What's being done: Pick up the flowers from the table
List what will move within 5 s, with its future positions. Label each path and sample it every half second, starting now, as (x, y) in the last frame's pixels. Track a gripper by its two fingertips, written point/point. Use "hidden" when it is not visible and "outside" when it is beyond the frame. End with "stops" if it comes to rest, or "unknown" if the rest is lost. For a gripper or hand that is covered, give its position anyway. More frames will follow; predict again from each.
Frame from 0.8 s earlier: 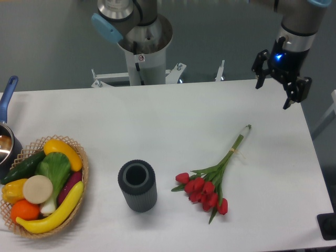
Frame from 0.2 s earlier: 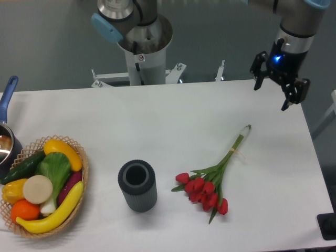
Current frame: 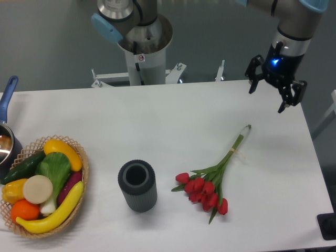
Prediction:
gripper: (278, 110)/(253, 92) (266, 121)/(240, 103) (256, 143)/(231, 127) (245, 157)/(222, 140) (244, 172)/(221, 154) (237, 174)/(215, 157) (234, 173)/(213, 156) (230, 171)/(215, 159) (225, 168)/(219, 163) (228, 169)/(223, 165) (240, 167)/(234, 164)

